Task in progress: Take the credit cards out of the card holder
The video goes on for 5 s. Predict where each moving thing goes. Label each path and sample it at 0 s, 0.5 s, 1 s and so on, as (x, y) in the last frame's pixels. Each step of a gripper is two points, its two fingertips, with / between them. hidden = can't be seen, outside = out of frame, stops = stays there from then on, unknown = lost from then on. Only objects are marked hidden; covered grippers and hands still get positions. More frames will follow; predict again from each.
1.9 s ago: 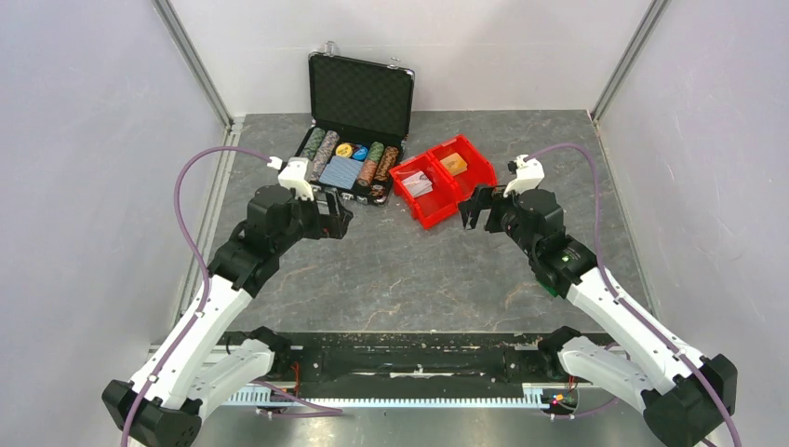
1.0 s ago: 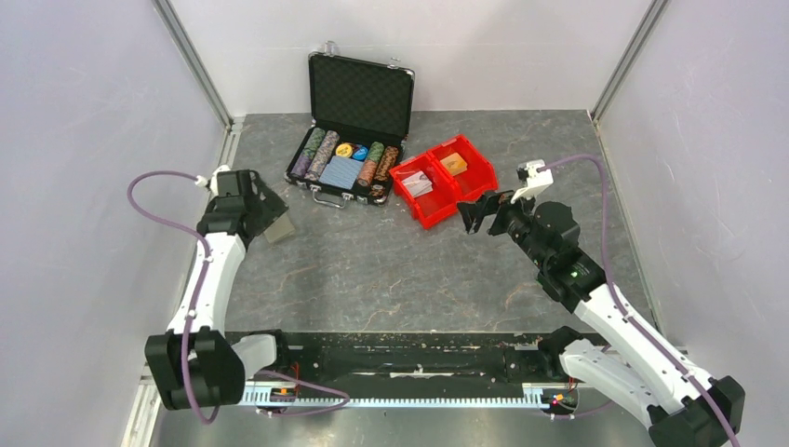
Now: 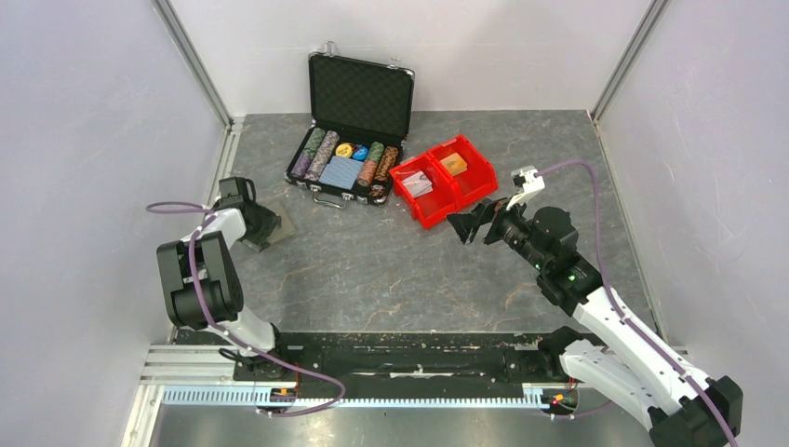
grey card holder: (276, 223) (286, 227) (319, 243) (380, 280) (383, 282) (383, 283) (384, 282) (387, 281) (392, 278) stops
robot's left gripper: (268, 243)/(278, 226) (277, 233)/(277, 233) (299, 245)/(299, 245) (362, 289)/(364, 288) (356, 280)/(371, 273) (361, 284)/(374, 280) (370, 295)/(378, 291) (373, 296)/(380, 293) (372, 275)/(387, 269) (378, 274)/(393, 267) (383, 283)/(394, 278)
robot's right gripper: (449, 214)/(477, 205) (451, 215)/(480, 206) (455, 219)/(486, 212) (454, 228)/(483, 223) (438, 265)/(452, 266) (411, 285)/(421, 287) (397, 285)/(407, 286) (398, 281)/(399, 281) (405, 274)/(405, 274) stops

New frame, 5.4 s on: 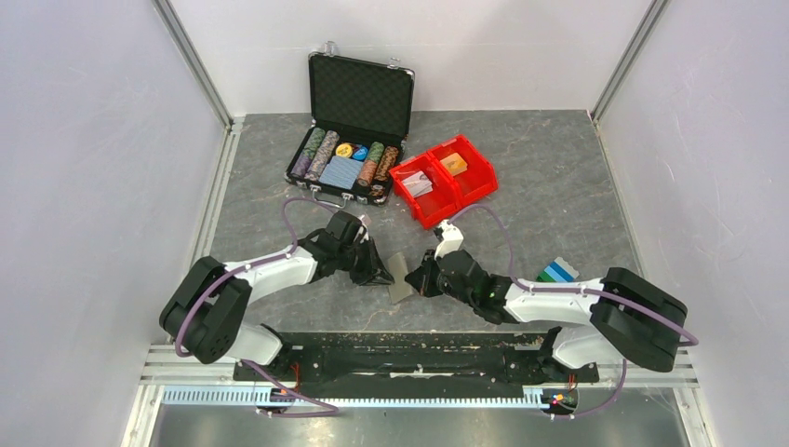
robot's left gripper: (391, 280)/(391, 280) (384, 283)/(384, 283) (383, 288)/(383, 288) (383, 292)/(383, 292) (382, 292)/(382, 292) (382, 293)/(382, 293) (381, 293)/(381, 293) (381, 293)/(381, 293) (377, 298)/(377, 298) (376, 300)/(376, 300) (375, 305)/(375, 305)
robot's right gripper: (408, 276)/(408, 275) (416, 271)/(417, 271) (415, 262)/(434, 257) (395, 280)/(424, 267) (391, 289)/(420, 272) (397, 287)/(426, 270) (393, 290)/(422, 270) (398, 292)/(427, 272) (401, 278)/(427, 262) (417, 263)/(436, 253) (414, 264)/(435, 250)

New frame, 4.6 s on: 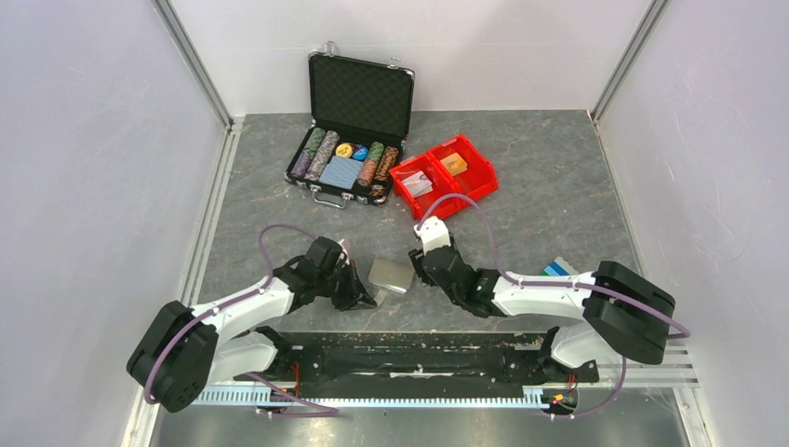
grey card holder: (391, 278) (391, 280) (390, 280) (390, 280) (390, 280) (390, 279) (390, 274) (396, 277) (412, 288) stops
robot's left gripper: (375, 304)/(375, 304) (375, 304)/(375, 304) (375, 304)/(375, 304) (375, 304)/(375, 304) (376, 304)/(376, 304) (375, 306)/(375, 306) (374, 307)/(374, 307) (366, 304)/(371, 301) (367, 291)/(382, 284) (376, 282)/(392, 272) (374, 293)/(389, 283)
robot's right gripper: (420, 261)/(439, 251) (413, 279)/(436, 256) (402, 301)/(417, 268) (398, 294)/(411, 263) (392, 297)/(404, 265) (396, 285)/(404, 267) (405, 259)/(407, 257) (413, 274)/(414, 274) (426, 288)/(426, 288) (430, 286)/(430, 286) (433, 288)/(433, 288)

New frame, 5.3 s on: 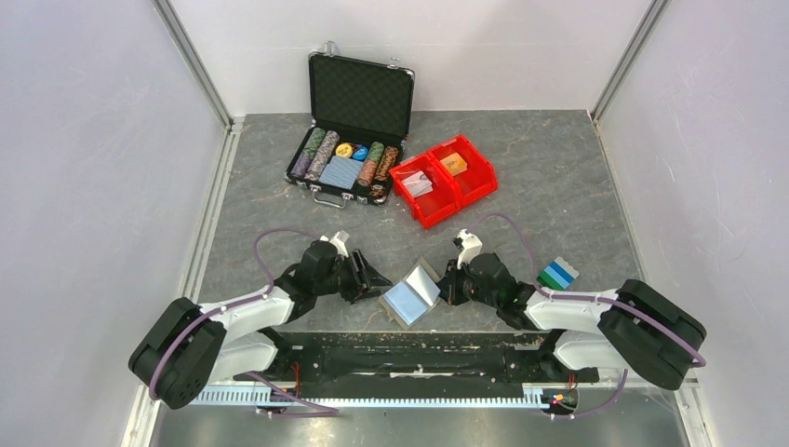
robot's right gripper: (432, 287)/(433, 287) (435, 289)/(436, 289) (436, 290)/(437, 290) (436, 291)/(439, 291) (429, 269)/(439, 265) (409, 297)/(426, 286) (405, 308)/(425, 294) (408, 304)/(426, 293) (415, 297)/(435, 286) (424, 292)/(447, 280) (430, 287)/(449, 276)

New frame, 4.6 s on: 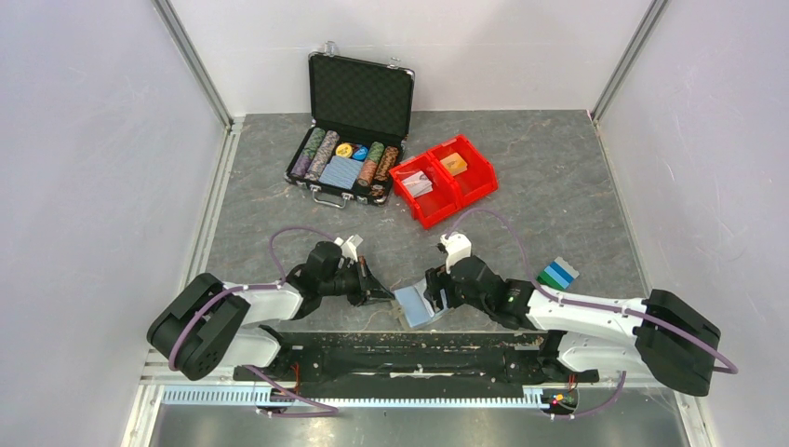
robot's left gripper: (394, 296)/(394, 296) (391, 288)/(393, 288) (391, 269)/(396, 267) (400, 283)/(405, 281) (387, 283)/(395, 280) (379, 292)/(387, 289) (380, 294)/(386, 292) (383, 295)/(388, 294) (384, 295)/(389, 293) (385, 294)/(389, 292) (395, 284)/(396, 284)
robot's right gripper: (425, 293)/(449, 280) (431, 284)/(447, 276) (424, 277)/(430, 274) (424, 282)/(432, 278) (398, 278)/(412, 268) (395, 296)/(414, 284) (402, 303)/(425, 289) stops

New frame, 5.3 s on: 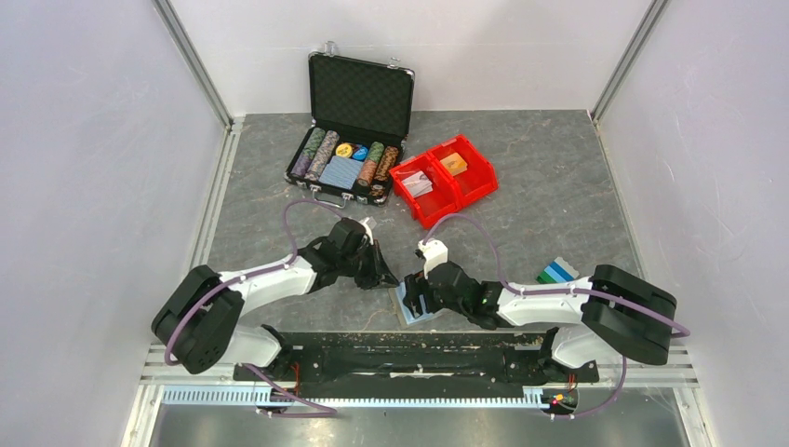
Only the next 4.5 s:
robot's left gripper: (398, 283)/(398, 283) (401, 286)/(401, 286) (399, 290)/(399, 290) (400, 290)/(400, 290) (402, 285)/(402, 285) (404, 285)/(404, 285) (408, 286)/(408, 286) (420, 284)/(420, 284) (432, 281)/(432, 281) (432, 283)/(432, 283)
robot's right gripper: (405, 299)/(426, 287) (407, 298)/(428, 287) (408, 297)/(429, 287) (409, 297)/(429, 287) (411, 295)/(429, 288) (411, 296)/(428, 288) (410, 296)/(429, 288) (413, 289)/(439, 277) (427, 279)/(436, 274) (429, 283)/(436, 279)

